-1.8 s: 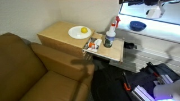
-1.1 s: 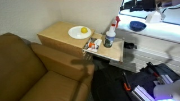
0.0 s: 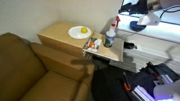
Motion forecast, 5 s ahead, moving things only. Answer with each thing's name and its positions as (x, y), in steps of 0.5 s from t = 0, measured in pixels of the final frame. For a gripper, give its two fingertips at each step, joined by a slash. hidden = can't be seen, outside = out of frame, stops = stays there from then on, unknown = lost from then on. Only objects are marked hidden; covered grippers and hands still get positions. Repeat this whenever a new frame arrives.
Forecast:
gripper: (129, 14)/(119, 13) (125, 16)/(115, 15) (124, 18)/(114, 18) (123, 18)/(114, 18) (119, 18)/(115, 18) (119, 18)/(119, 18) (122, 13)/(122, 13) (122, 11)/(117, 9) (125, 15)/(116, 13) (127, 19)/(118, 17) (126, 16)/(116, 14)

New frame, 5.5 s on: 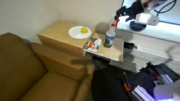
gripper: (126, 20)/(116, 19) (126, 19)/(116, 17) (123, 16)/(116, 15) (120, 17)/(118, 17) (116, 16)/(116, 16) (125, 18)/(120, 16) (127, 15)/(119, 12) (125, 15)/(116, 13) (122, 19)/(113, 18) (121, 19)/(112, 18) (117, 20)/(114, 19)

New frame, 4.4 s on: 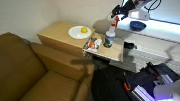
spray bottle with red trigger: (111, 33) (110, 33) (110, 32) (105, 27) (91, 17) (79, 11) (69, 14) (59, 17) (55, 21) (59, 27) (58, 33)
gripper: (121, 19)/(112, 17) (118, 20)/(114, 19) (118, 19)/(115, 19) (119, 8)/(117, 7) outside outside outside outside outside outside/(51, 1) (53, 10)/(50, 11)

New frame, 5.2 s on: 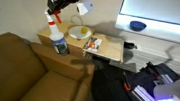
spray bottle with red trigger: (57, 35) (59, 40) (57, 37) (57, 42) (56, 43) (53, 43) stops
gripper: (53, 13)/(50, 14) (55, 19)/(52, 20) (54, 16)/(51, 17) (52, 28)/(50, 29) (52, 27)/(50, 28) (50, 26)/(47, 27) (50, 27)/(48, 28) (50, 27)/(47, 28) (56, 29)/(50, 33) (67, 37)/(59, 45) (97, 51)/(91, 59)

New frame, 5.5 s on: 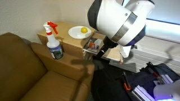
gripper: (103, 49)/(98, 57) (106, 39)/(99, 44) (105, 38)/(98, 43) (99, 27)/(92, 30) (99, 29)/(91, 33) (100, 41)/(94, 45) (99, 41)/(94, 45) (98, 41)/(92, 45) (99, 44)/(93, 48) (99, 46)/(94, 49) (98, 47)/(95, 49)

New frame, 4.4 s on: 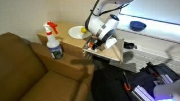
orange and white pill bottle: (93, 46) (93, 44) (97, 46) (110, 48) (110, 46) (110, 44) (111, 44) (112, 45) (113, 46) (112, 48) (111, 47)
gripper: (100, 46)/(94, 49) (98, 47)/(95, 49) (102, 48)/(100, 50) (117, 49)/(116, 52) (118, 42)/(118, 46) (117, 42)/(116, 45) (115, 41)/(114, 45) (121, 42)/(121, 45) (119, 42)/(118, 45) (117, 44)/(117, 48) (111, 43)/(110, 49)

